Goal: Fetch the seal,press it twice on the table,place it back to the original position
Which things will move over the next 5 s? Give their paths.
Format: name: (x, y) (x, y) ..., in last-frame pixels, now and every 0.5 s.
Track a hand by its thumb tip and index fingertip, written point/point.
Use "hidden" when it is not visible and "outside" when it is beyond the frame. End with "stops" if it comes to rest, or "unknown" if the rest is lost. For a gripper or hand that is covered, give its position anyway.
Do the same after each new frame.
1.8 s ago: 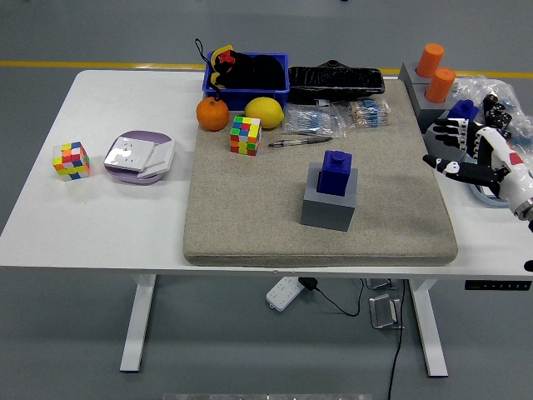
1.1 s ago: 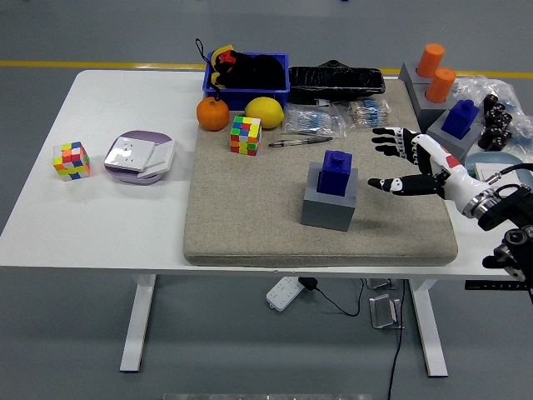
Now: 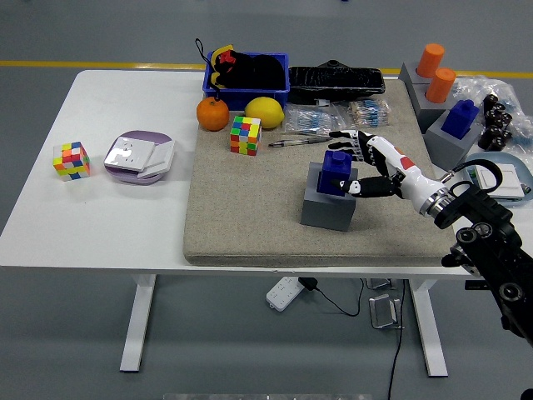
blue block-shaped seal: (334, 175) (334, 175) (335, 173) (344, 160) (374, 149) (400, 167) (397, 187) (393, 178) (381, 141) (353, 151) (338, 166)
five-fingered robot hand: (332, 182)/(330, 134) (332, 182)/(328, 141) (333, 180)/(329, 146) (343, 167)/(341, 135) (372, 157)/(371, 124) (397, 175)/(396, 143) (394, 194)/(394, 165) (391, 186)/(391, 155) (379, 151)/(381, 117) (352, 160)/(351, 126) (337, 173)/(335, 139)

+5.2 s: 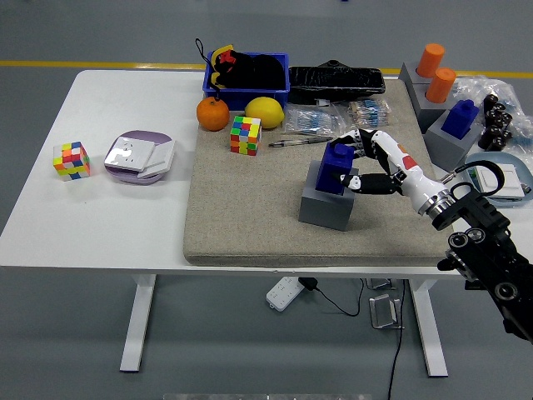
five-fingered robot hand: (334, 176)/(331, 143) (333, 178)/(330, 145) (334, 178)/(332, 147) (339, 179)/(336, 147) (336, 181)/(333, 150) (334, 182)/(330, 152) (331, 190)/(328, 143) (333, 186)/(338, 133) (370, 171)/(383, 124) (445, 161)/(467, 123) (503, 162)/(531, 128)

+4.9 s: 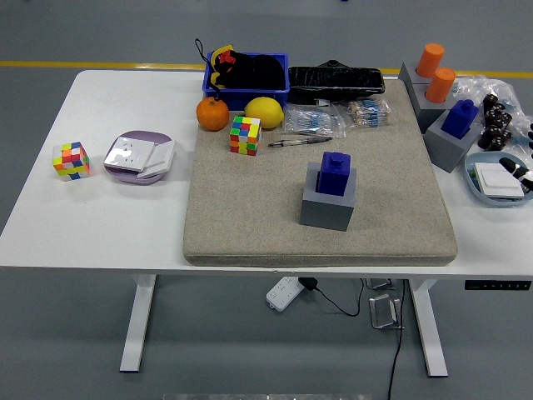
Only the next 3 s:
five-fingered robot hand: (501, 160)/(530, 126) (512, 169)/(531, 136) (517, 173)/(531, 140) (521, 173)/(531, 140) stops

